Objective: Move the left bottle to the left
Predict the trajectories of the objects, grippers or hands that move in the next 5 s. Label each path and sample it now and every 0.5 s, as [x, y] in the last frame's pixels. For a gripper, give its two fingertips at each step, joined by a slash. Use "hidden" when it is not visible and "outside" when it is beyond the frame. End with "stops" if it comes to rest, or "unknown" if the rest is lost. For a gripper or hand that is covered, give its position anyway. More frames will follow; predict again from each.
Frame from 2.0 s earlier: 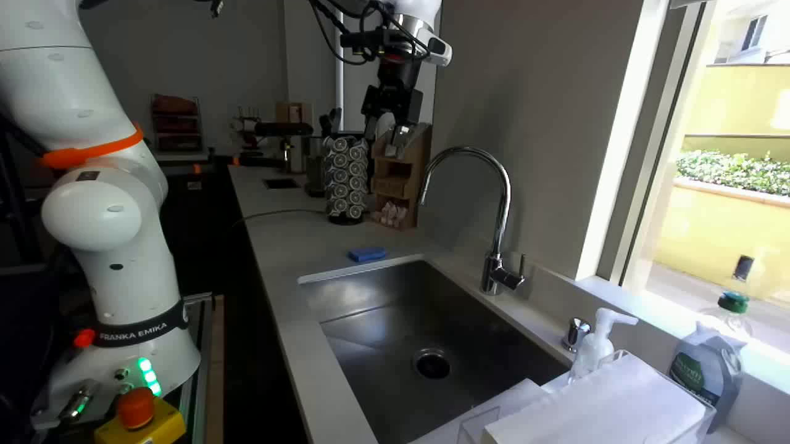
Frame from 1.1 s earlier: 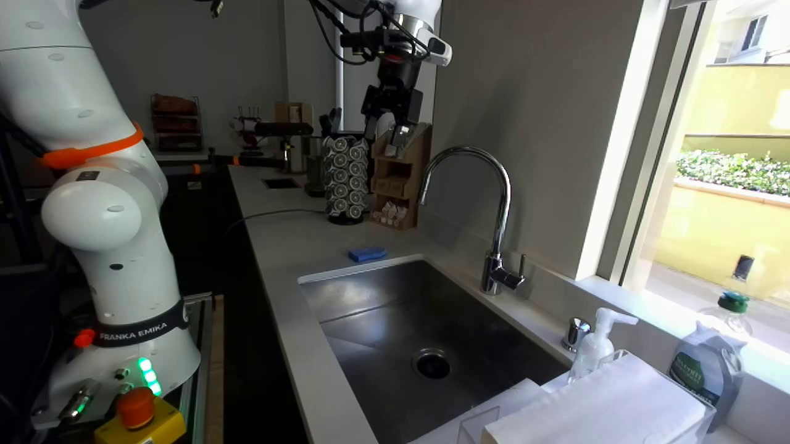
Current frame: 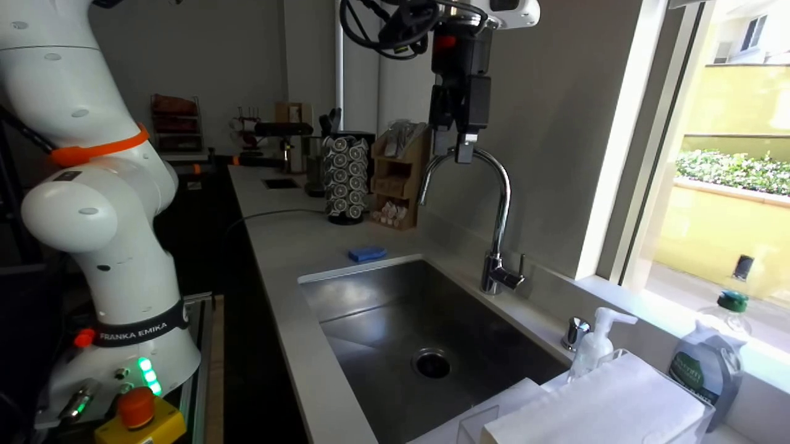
gripper: [463, 164]/[441, 157] [469, 165]/[449, 159] [561, 232]/[539, 216] [586, 273]/[562, 250] [597, 287]/[572, 261] [624, 315]/[596, 281] [628, 321]/[600, 284] [628, 335]/[602, 297] [628, 336]/[603, 297] [620, 329]/[606, 308] [619, 336]/[598, 300]

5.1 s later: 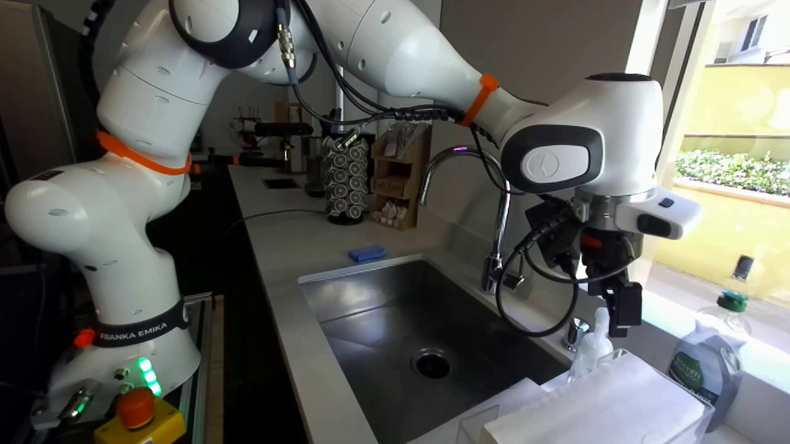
clear soap pump bottle: [591, 355] [590, 354] [590, 351] [590, 347] [590, 344] [579, 322] [570, 303] [569, 297] [568, 291] [559, 287] [549, 284]
gripper: [618, 337]/[596, 299] [604, 333]/[592, 310] [607, 334]/[595, 311] [605, 330]/[598, 317] [607, 319]/[600, 306] [593, 271]/[592, 261] [584, 266]/[585, 257] [583, 259]/[587, 251] [566, 254]/[571, 247] [552, 244]/[557, 238] [552, 249]/[559, 243]

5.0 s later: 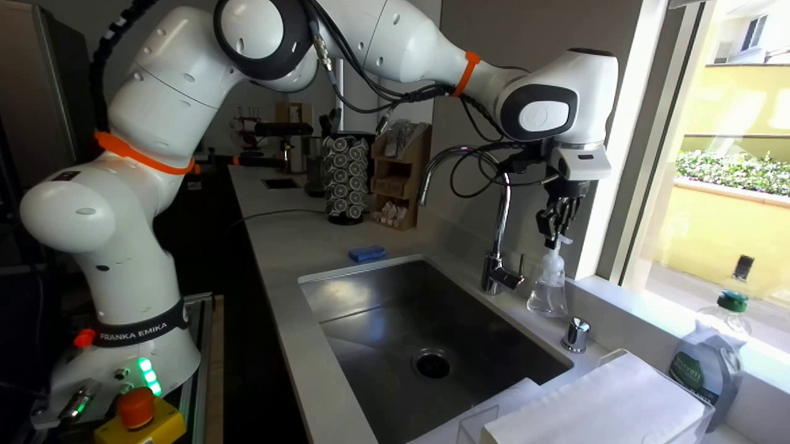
gripper: [552, 249]/[559, 243] [552, 257]/[560, 252] [553, 260]/[562, 256] [556, 263]/[565, 259] [555, 263]/[566, 260] [553, 263]/[565, 261] [558, 265]/[569, 262] [558, 264]/[575, 261] [554, 256]/[589, 247] [562, 247]/[590, 234] [563, 241]/[577, 224]

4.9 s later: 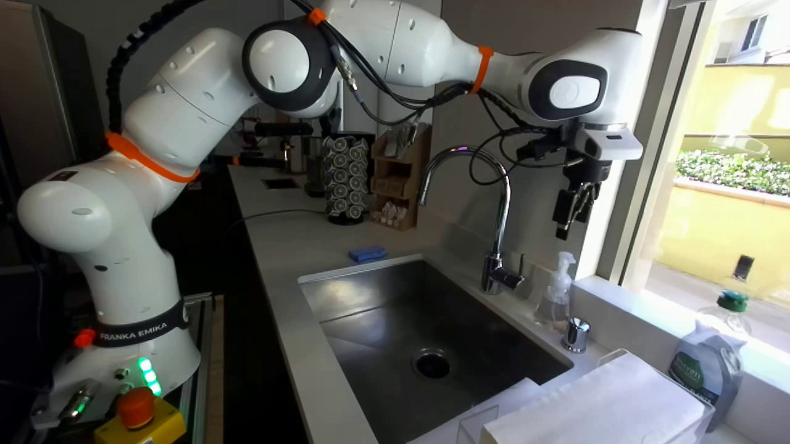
gripper: [564, 240]/[581, 224] [558, 248]/[560, 230] [559, 249]/[556, 230] [570, 255]/[547, 234] [575, 260]/[540, 240] [577, 260]/[536, 242] [589, 263]/[540, 250] [607, 252]/[560, 252] [594, 255]/[550, 256] [588, 260]/[556, 261] [575, 264]/[561, 264]

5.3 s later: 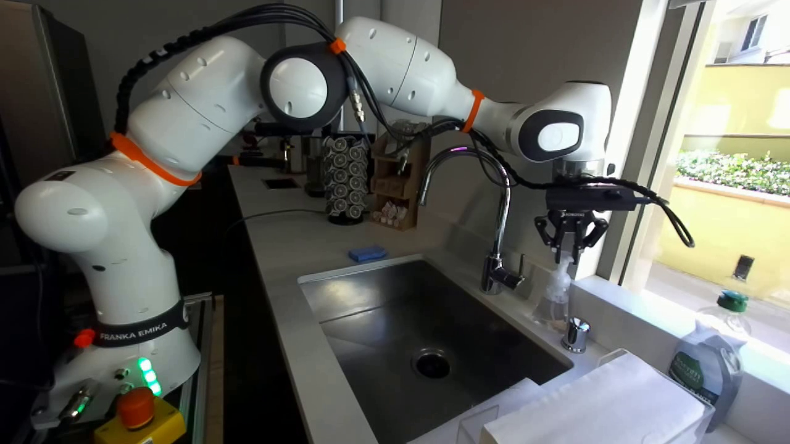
gripper: [574, 264]/[560, 263] [570, 265]/[555, 262] [565, 267]/[552, 263] [563, 267]/[551, 263] [563, 267]/[550, 263] [554, 268]/[543, 264] [553, 269]/[542, 265] [559, 269]/[548, 264] [572, 271]/[551, 263] [581, 264]/[548, 251] [588, 239]/[552, 229]

